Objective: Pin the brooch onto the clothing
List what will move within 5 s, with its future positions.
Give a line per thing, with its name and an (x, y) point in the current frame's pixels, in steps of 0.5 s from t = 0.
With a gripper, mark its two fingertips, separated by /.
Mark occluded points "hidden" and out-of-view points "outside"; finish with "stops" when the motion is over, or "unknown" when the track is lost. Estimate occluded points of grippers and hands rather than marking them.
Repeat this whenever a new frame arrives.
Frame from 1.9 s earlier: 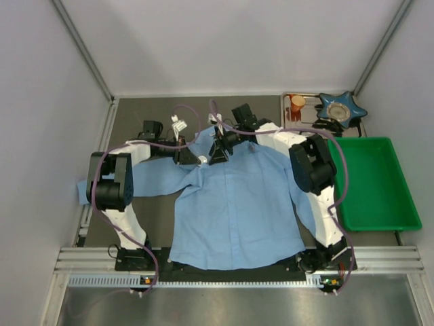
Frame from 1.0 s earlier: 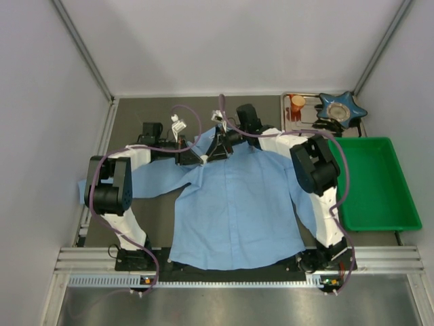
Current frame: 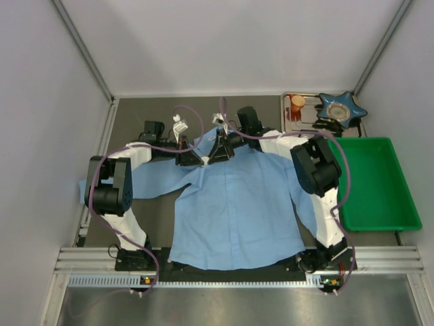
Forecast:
robot's right gripper: (207, 163)/(207, 160) (209, 168)/(208, 163) (206, 165)/(205, 160) (205, 163)/(204, 159) (203, 165)/(203, 163) (202, 163)/(202, 162) stops

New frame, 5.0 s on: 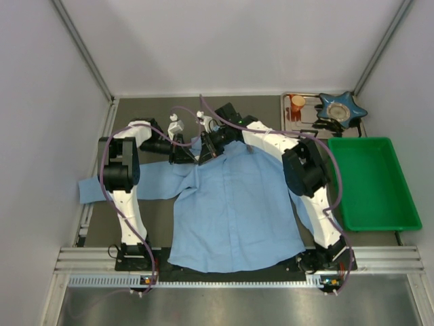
round gold brooch with white back: (197, 158) (197, 158) (198, 157) (199, 156) (199, 155) (198, 154) (196, 154) (196, 154) (195, 154) (193, 149) (193, 148)
robot's left gripper: (198, 162)/(198, 162) (199, 161)/(199, 161) (198, 161)/(198, 161) (199, 160)/(199, 160) (199, 159)/(199, 159) (199, 158)/(199, 158) (197, 157)/(197, 157) (197, 158)/(197, 158) (196, 158)/(196, 158) (193, 153)/(194, 157) (174, 140)/(183, 153)
robot's right gripper: (199, 163)/(200, 163) (200, 163)/(200, 163) (199, 162)/(200, 162) (200, 160)/(201, 160) (200, 159)/(201, 159) (199, 159)/(200, 158) (198, 158)/(199, 158) (199, 159)/(200, 158) (198, 159)/(199, 159) (195, 155)/(195, 154) (197, 151)/(197, 151)

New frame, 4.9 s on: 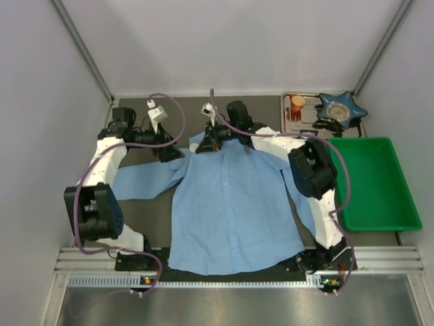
round gold brooch with white back: (193, 147) (195, 149) (195, 152) (197, 157) (197, 162) stops
robot's left gripper: (178, 142)/(185, 154) (170, 129)/(176, 138) (187, 149)/(189, 157) (194, 157)/(195, 161) (196, 164)/(196, 164) stops
robot's right gripper: (196, 151)/(196, 151) (198, 152)/(198, 151) (197, 155)/(197, 155) (197, 161)/(197, 160) (198, 167)/(198, 166) (199, 163)/(199, 159) (203, 161)/(205, 154) (203, 165)/(204, 160) (202, 171)/(202, 164) (199, 169)/(199, 162) (197, 166)/(197, 164)

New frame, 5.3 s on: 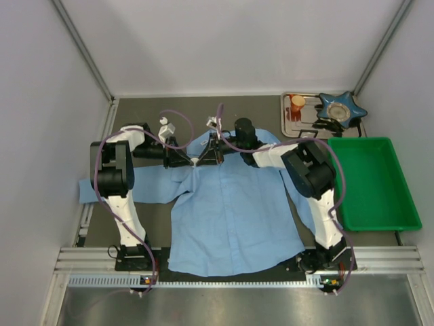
round gold brooch with white back: (195, 161) (193, 161) (192, 161) (191, 161) (190, 160) (189, 160) (190, 158) (191, 157) (190, 161) (195, 167) (199, 174)
robot's left gripper: (193, 163)/(193, 163) (193, 163)/(193, 163) (192, 163)/(192, 163) (192, 164)/(192, 164) (190, 164)/(190, 164) (190, 163)/(190, 163) (191, 161)/(191, 161) (191, 160)/(191, 160) (190, 160)/(190, 160) (186, 164)/(186, 164) (196, 181)/(197, 192)
robot's right gripper: (195, 164)/(195, 163) (194, 165)/(194, 164) (193, 165)/(193, 164) (192, 165)/(192, 164) (191, 164)/(191, 164) (192, 162)/(193, 162) (194, 160)/(195, 160) (196, 159)/(197, 159) (196, 159)/(202, 157) (209, 148)/(222, 142) (231, 136)/(243, 125)

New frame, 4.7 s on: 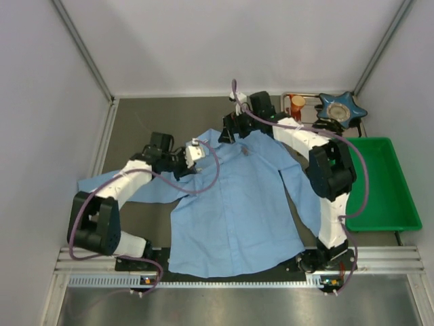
round gold brooch with white back: (199, 170) (199, 177) (199, 180) (199, 179) (199, 178) (198, 176) (192, 166) (187, 155) (188, 146) (191, 144) (191, 150)
light blue shirt: (227, 203) (227, 203) (227, 203) (227, 203) (227, 203) (226, 202) (226, 196) (225, 189) (225, 184) stops
reddish leaf-shaped brooch: (245, 151) (245, 151) (245, 151) (245, 151) (245, 151) (245, 150) (245, 148) (245, 146) (248, 142) stops
robot's left gripper: (195, 171)/(195, 171) (190, 170)/(193, 186) (171, 154)/(181, 157) (173, 163)/(183, 163) (176, 166)/(185, 165) (179, 166)/(185, 165) (182, 161)/(182, 161) (175, 136)/(175, 136) (170, 128)/(177, 130) (136, 142)/(146, 144) (120, 174)/(122, 174)
robot's right gripper: (219, 140)/(232, 132) (235, 136)/(245, 123) (233, 137)/(242, 125) (236, 138)/(244, 129) (236, 137)/(245, 129) (243, 133)/(250, 127) (247, 132)/(247, 132) (255, 117)/(255, 117) (263, 111)/(263, 111) (268, 112)/(268, 112) (269, 116)/(269, 116)

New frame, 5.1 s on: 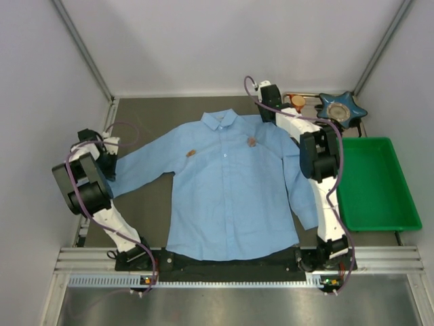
round gold brooch with white back: (191, 153) (191, 154) (191, 154) (191, 154) (191, 154) (191, 153) (190, 153) (185, 151) (184, 151) (184, 151) (174, 148)
light blue shirt: (227, 183) (226, 183) (226, 183) (226, 183) (226, 183) (225, 183) (223, 183) (215, 182) (214, 182) (213, 182) (211, 179)
robot's left gripper: (113, 180)/(114, 180) (107, 176)/(119, 176) (107, 183)/(118, 188) (146, 171)/(153, 176) (153, 146)/(163, 150) (160, 137)/(166, 139) (157, 136)/(157, 136) (147, 135)/(154, 137) (160, 134)/(164, 136) (162, 137)/(162, 137) (148, 130)/(148, 130)
robot's right gripper: (268, 116)/(268, 116) (259, 121)/(264, 119) (244, 122)/(259, 111) (249, 167)/(257, 158) (249, 174)/(256, 167) (247, 179)/(253, 171) (234, 184)/(239, 176) (223, 183)/(228, 174) (226, 184)/(230, 175) (226, 183)/(230, 175) (221, 181)/(225, 173)

